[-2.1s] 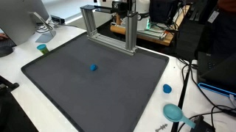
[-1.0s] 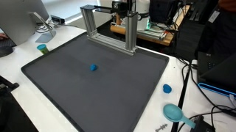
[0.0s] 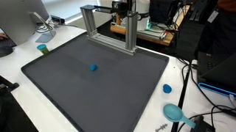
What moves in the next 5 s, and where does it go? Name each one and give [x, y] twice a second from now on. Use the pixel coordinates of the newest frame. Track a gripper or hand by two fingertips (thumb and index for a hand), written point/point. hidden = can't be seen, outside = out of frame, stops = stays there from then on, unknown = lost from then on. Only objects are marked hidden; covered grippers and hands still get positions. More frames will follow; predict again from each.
human hand on the left: [3, 39]/[8, 38] [3, 39]/[8, 38] [3, 39]/[8, 38] [3, 39]/[8, 38] [3, 38]/[8, 37] [1, 36]/[4, 35] [0, 33]/[3, 32] outside outside [9, 54]/[11, 49] [9, 54]/[12, 50]
gripper: outside outside [110, 1]/[121, 3] [109, 3]/[120, 5] [111, 3]/[123, 5] [112, 4]/[124, 6] [113, 5]/[123, 6] [113, 5]/[122, 7] [114, 5]/[122, 7] [114, 6]/[122, 8] [115, 7]/[121, 9]

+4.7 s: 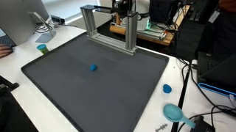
wooden dough roller: [118, 26] [115, 24] [112, 22] [101, 20] [86, 37] [89, 45] [91, 50] [92, 53] [89, 55] [88, 59] [89, 60]
gripper: [114, 6]/[122, 8] [115, 7]/[121, 9] [111, 2]/[117, 3] outside [80, 15]/[84, 18] [82, 26]/[85, 29] [85, 34]/[90, 36] [86, 35]/[92, 37] [83, 35]/[88, 38] [82, 41]/[87, 44] [84, 42]/[88, 45]

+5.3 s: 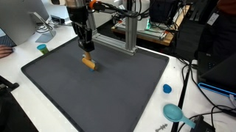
wooden dough roller: [89, 61] [89, 62] [90, 62] [90, 63] [90, 63] [91, 63] [91, 63] [92, 62] [93, 62] [94, 61] [95, 60]
gripper: [83, 44]/[88, 47] [83, 45]/[87, 48] [84, 45]/[88, 48] [84, 46]/[89, 49] [85, 46]/[89, 49] [85, 46]/[90, 50] [86, 46]/[91, 50] stops

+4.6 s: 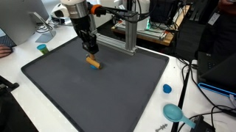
wooden dough roller: [94, 61] [95, 59] [97, 58] [97, 57] [93, 60] [89, 65] [85, 67] [84, 66] [85, 63] [88, 62] [87, 60]
blue play dough: [94, 66] [96, 65] [98, 64] [98, 63] [95, 67] [91, 71] [88, 69] stops
gripper: [87, 46]/[92, 49] [87, 45]/[92, 49] [89, 45]/[94, 48] [92, 37]/[98, 40] [85, 40]/[91, 43] [82, 50]/[86, 54] [77, 51]/[80, 55] [78, 49]/[82, 53] [79, 47]/[83, 51] [82, 47]/[87, 50] [80, 43]/[85, 46]

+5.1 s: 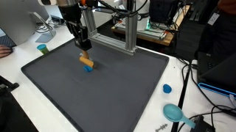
wooden dough roller: [87, 59] [86, 58] [86, 62] [85, 65] [84, 66] [84, 66] [82, 65] [81, 63] [79, 60] [88, 50] [94, 41]
gripper: [79, 42]/[84, 45] [79, 41]/[83, 44] [80, 45]/[83, 49] [78, 48]/[82, 52] [78, 48]/[81, 52] [77, 49]/[80, 53] [75, 50]/[78, 54] [72, 53]/[74, 57] [70, 44]/[75, 48] [84, 28]/[92, 29] [88, 26]/[96, 26]

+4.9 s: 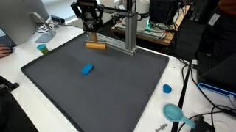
wooden dough roller: [96, 42] [92, 40] [88, 37] [84, 37] [80, 44] [78, 52] [84, 55] [85, 60] [83, 63] stops
gripper: [87, 26]/[96, 27] [84, 24]/[94, 25] [81, 24]/[91, 23] [68, 15]/[78, 12] [63, 26]/[73, 22] [62, 35]/[71, 31] [70, 42]/[78, 38] [72, 46]/[79, 42] [71, 52]/[78, 48] stops

